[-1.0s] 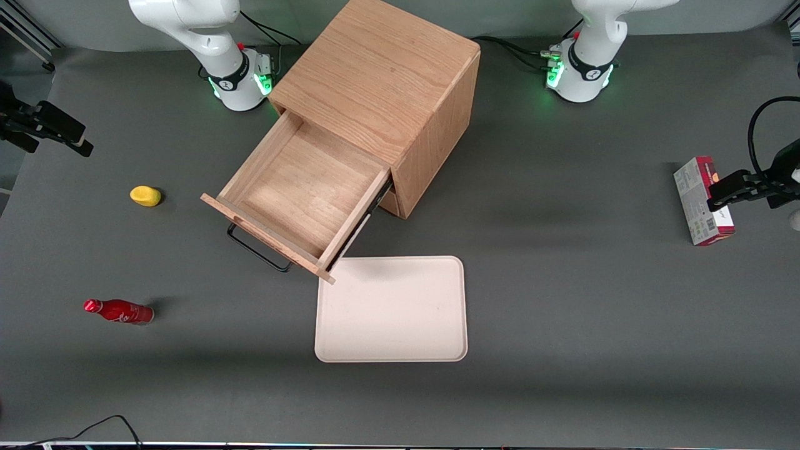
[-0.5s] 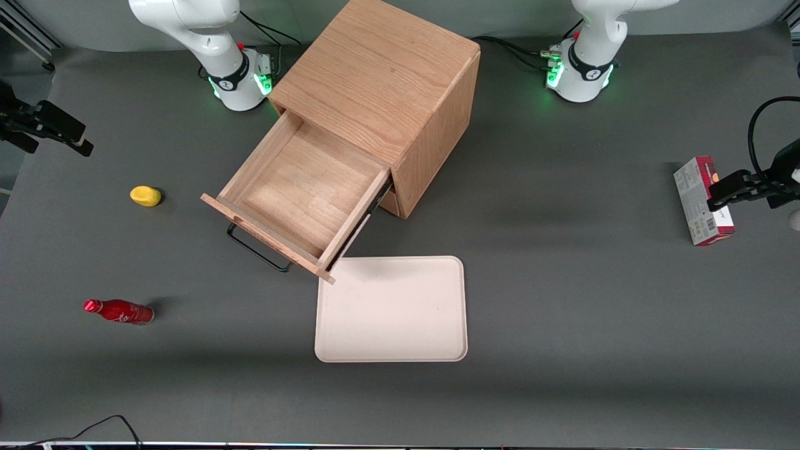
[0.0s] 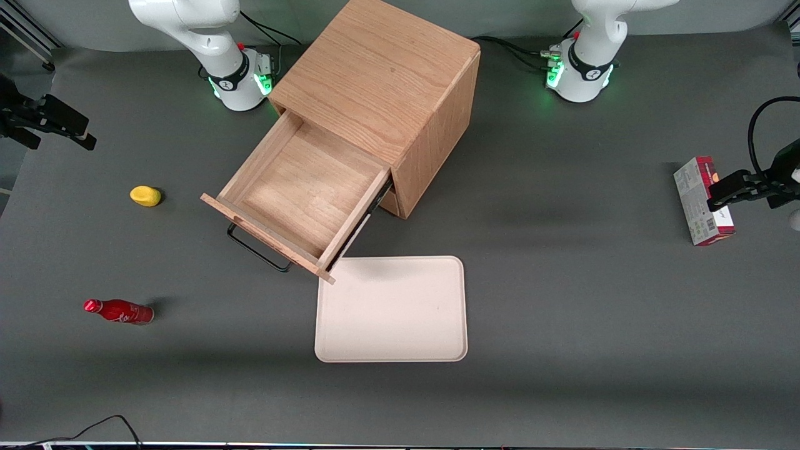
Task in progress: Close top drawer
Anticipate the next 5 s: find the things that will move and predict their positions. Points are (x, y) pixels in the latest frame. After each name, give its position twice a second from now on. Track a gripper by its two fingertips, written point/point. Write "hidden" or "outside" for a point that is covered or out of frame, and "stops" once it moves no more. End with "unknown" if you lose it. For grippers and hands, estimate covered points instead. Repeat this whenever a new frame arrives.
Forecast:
gripper: (41, 146)/(93, 146) (86, 187)/(141, 178) (132, 197)/(185, 185) (130, 209)/(173, 171) (140, 226)/(175, 182) (170, 252)/(197, 213) (208, 267)/(235, 235) (221, 273)/(248, 243) (234, 274)/(261, 246) stops

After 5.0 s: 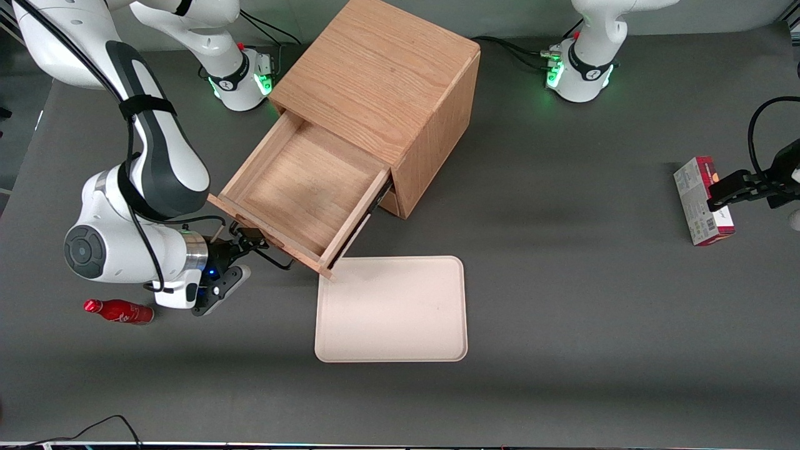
wooden top drawer: (305, 189) (313, 180) (322, 166) (333, 151) (343, 139) (353, 126) (358, 119) (363, 112) stops
gripper: (238, 271)/(265, 245) (244, 258)/(271, 233) (256, 244)/(282, 220) (267, 227)/(294, 203) (274, 211)/(302, 188) (281, 194)/(309, 171) (297, 176)/(325, 153) (300, 171)/(329, 149) (290, 170)/(321, 146) (192, 135)/(240, 115) (51, 91)/(107, 95)

